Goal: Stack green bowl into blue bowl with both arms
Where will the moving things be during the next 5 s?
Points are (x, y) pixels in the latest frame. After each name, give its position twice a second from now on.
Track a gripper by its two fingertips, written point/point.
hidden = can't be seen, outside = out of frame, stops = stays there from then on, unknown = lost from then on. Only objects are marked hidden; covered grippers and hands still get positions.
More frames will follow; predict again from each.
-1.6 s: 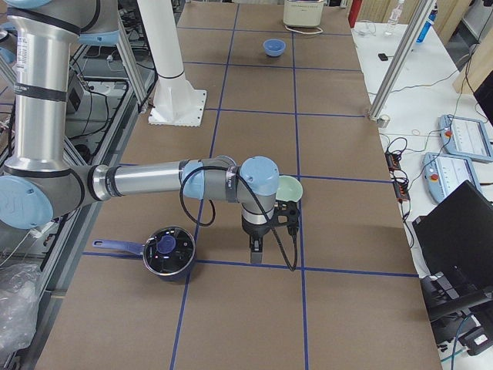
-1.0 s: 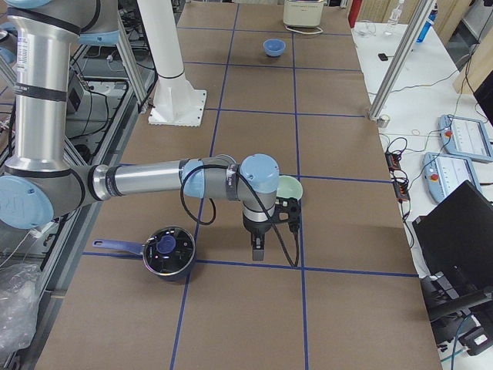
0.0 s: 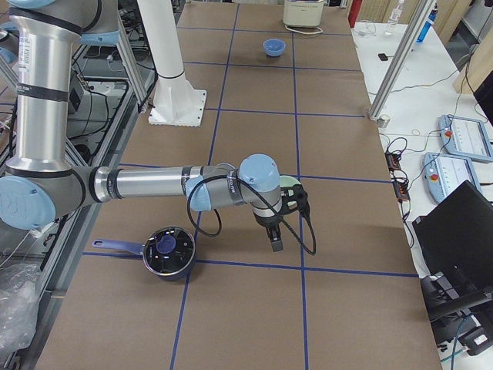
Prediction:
blue bowl: (274, 48) (274, 48) (274, 48) (275, 49) (278, 53) (281, 58) (284, 64) (274, 91) (268, 102) (265, 107) (266, 106)
robot's left gripper: outside (286, 3)/(284, 9) (280, 22)/(280, 28) (278, 37)/(276, 43) (277, 44)/(276, 46) (278, 45)/(277, 46) (283, 59)/(283, 60) (272, 87)/(272, 87) (265, 99)/(265, 100) (265, 99)/(265, 100) (268, 96)/(267, 99)
robot's right gripper: (271, 219)/(277, 246) (285, 191)/(290, 214) (284, 190)/(291, 210) (283, 191)/(290, 211) (283, 191)/(290, 211) (284, 190)/(291, 210) stops

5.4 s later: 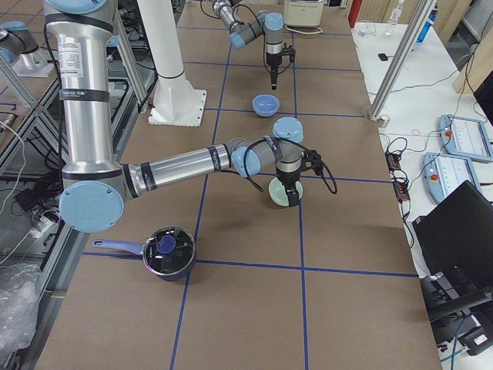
green bowl: (286, 191) (286, 191) (286, 191) (286, 191) (286, 191) (286, 191) (286, 191) (286, 190) (288, 180) (292, 162) (285, 139)
robot's left gripper: (275, 81)/(274, 89) (297, 39)/(294, 47) outside/(301, 3) outside outside outside stops
robot's right gripper: (285, 185)/(292, 205) (285, 179)/(294, 198) (280, 184)/(291, 203) (281, 185)/(291, 203) (286, 187)/(297, 206) (292, 188)/(303, 205) (288, 195)/(297, 210) (289, 198)/(293, 204) (291, 200)/(292, 201) (299, 173)/(299, 174) (288, 126)/(288, 127)

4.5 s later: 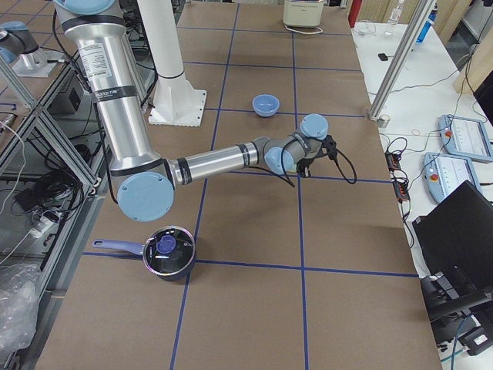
green bowl: (293, 161) (284, 137) (275, 114) (268, 94) (268, 97) (268, 99) (267, 102) stops
robot's right gripper: (298, 169)/(299, 170) (287, 123)/(287, 124) (271, 102)/(271, 103) (267, 102)/(267, 103) (268, 105)/(268, 106) (268, 107)/(268, 108) (267, 109)/(267, 109) (266, 111)/(266, 111) (266, 110)/(266, 111) (270, 102)/(270, 110) (298, 108)/(298, 123)

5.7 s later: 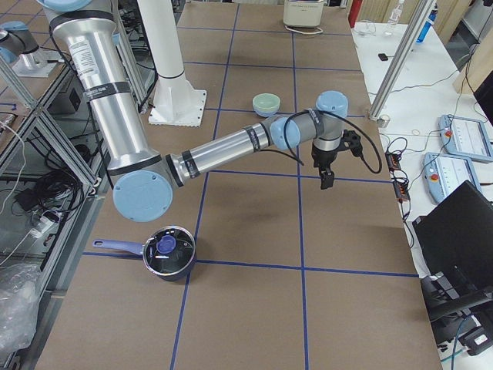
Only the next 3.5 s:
robot's right gripper: (317, 166)/(324, 186) (290, 217)/(294, 243) (275, 231)/(277, 257) (278, 226)/(279, 253) stops

